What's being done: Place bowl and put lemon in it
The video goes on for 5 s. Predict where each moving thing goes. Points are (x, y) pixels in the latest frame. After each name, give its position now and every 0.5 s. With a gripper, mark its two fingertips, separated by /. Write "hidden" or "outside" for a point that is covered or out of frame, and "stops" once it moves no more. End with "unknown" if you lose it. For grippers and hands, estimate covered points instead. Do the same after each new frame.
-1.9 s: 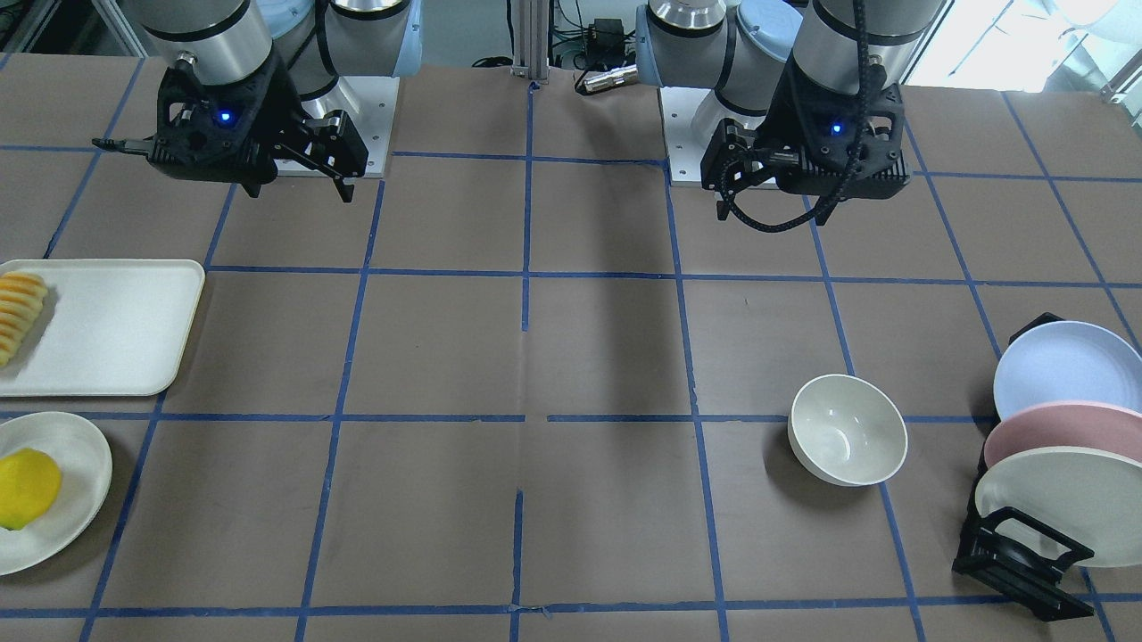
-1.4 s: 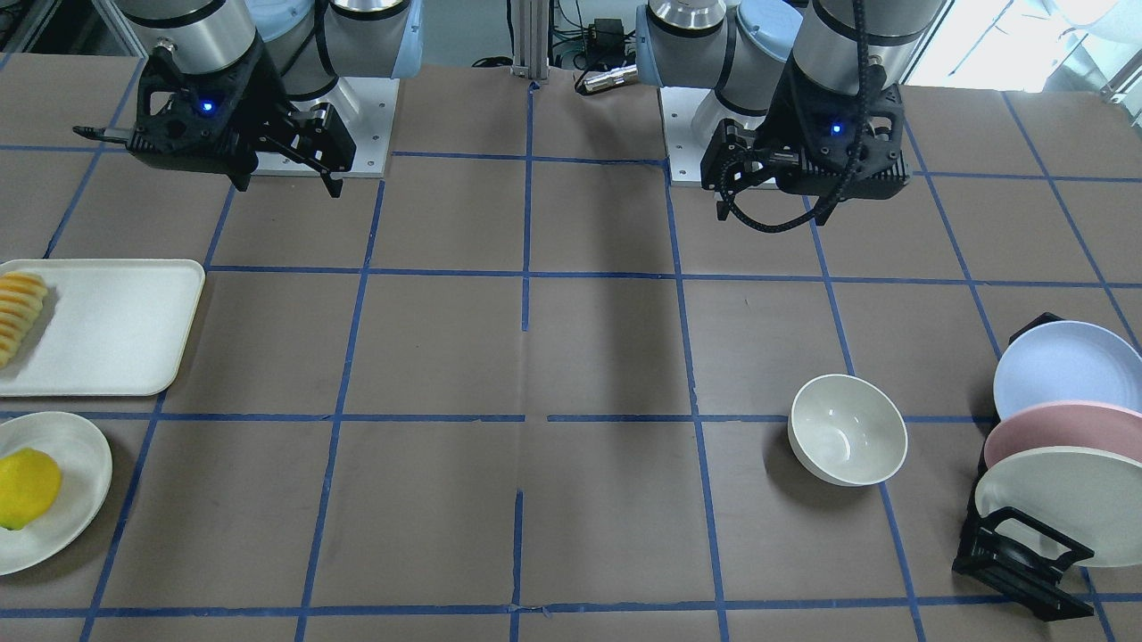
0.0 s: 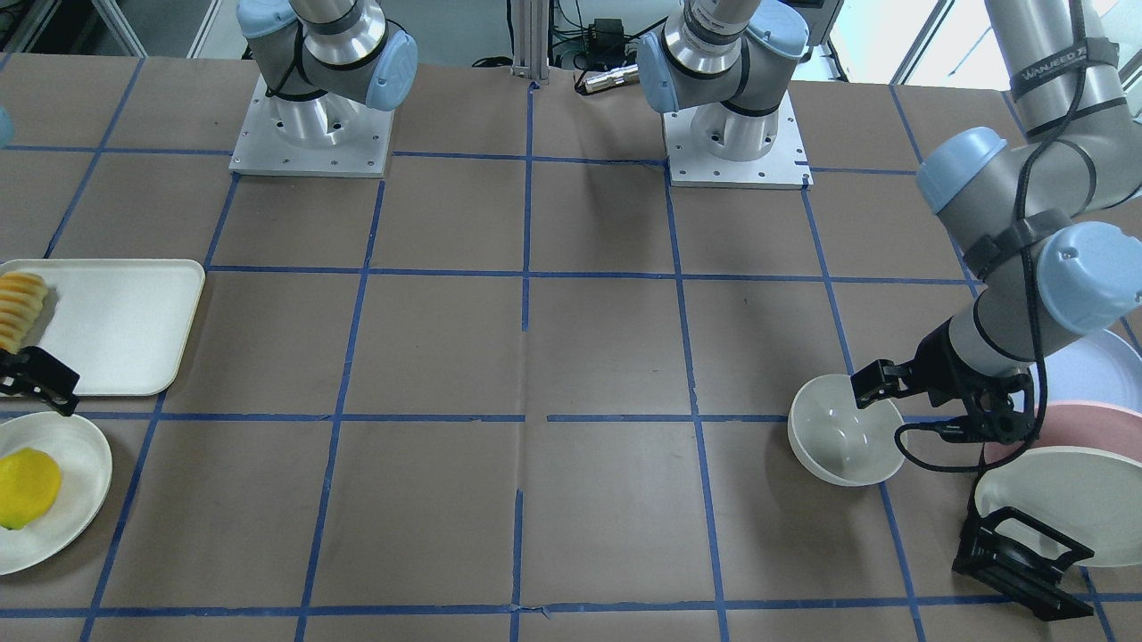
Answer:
white bowl: (848, 430) (848, 430) (847, 430) (836, 425) (813, 421) (680, 417) (558, 412) (529, 407) (524, 409) stops
yellow lemon: (23, 487) (23, 487) (23, 487) (23, 487) (22, 484) (11, 457) (15, 429) (118, 412) (230, 403) (341, 396) (439, 412)
robot's left gripper: (927, 400)/(859, 402) (918, 426)/(855, 422) (908, 436)/(866, 429) (878, 438)/(878, 438) (863, 429)/(863, 429) (729, 423)/(729, 423) (609, 413)/(609, 413) (570, 407)/(570, 407) (596, 407)/(561, 409) (696, 358)/(620, 353) (793, 274)/(708, 262)
robot's right gripper: (64, 408)/outside (7, 474)/outside (15, 496)/outside (44, 498)/outside (54, 497)/outside (22, 477)/outside (28, 444)/outside (138, 418)/(79, 413) (241, 412)/(183, 406) (366, 397)/(308, 396) (465, 420)/(413, 416)

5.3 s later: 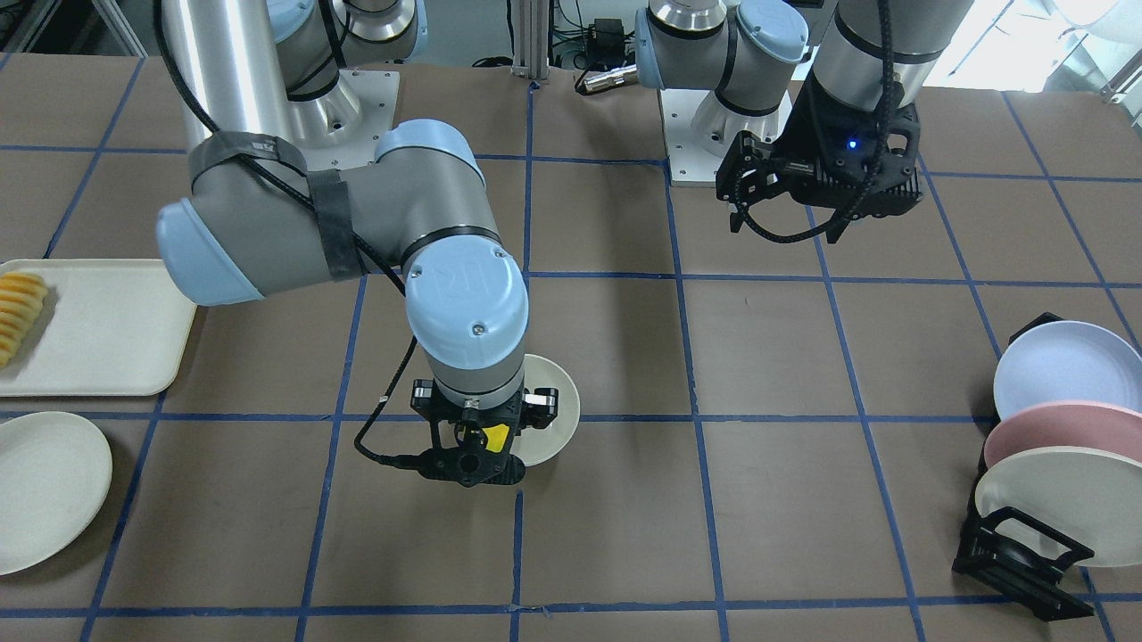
robot's left gripper: (823, 239)/(736, 229) (835, 230)/(750, 222) (831, 215)/(746, 206) (832, 223)/(746, 215) (830, 230)/(744, 222) stops
robot's right gripper: (511, 425)/(461, 421) (536, 421)/(492, 418) (537, 417)/(494, 415) (538, 416)/(491, 413) (541, 411)/(471, 407) (429, 374)/(346, 360) (313, 277)/(220, 266) (297, 246)/(204, 235) stops

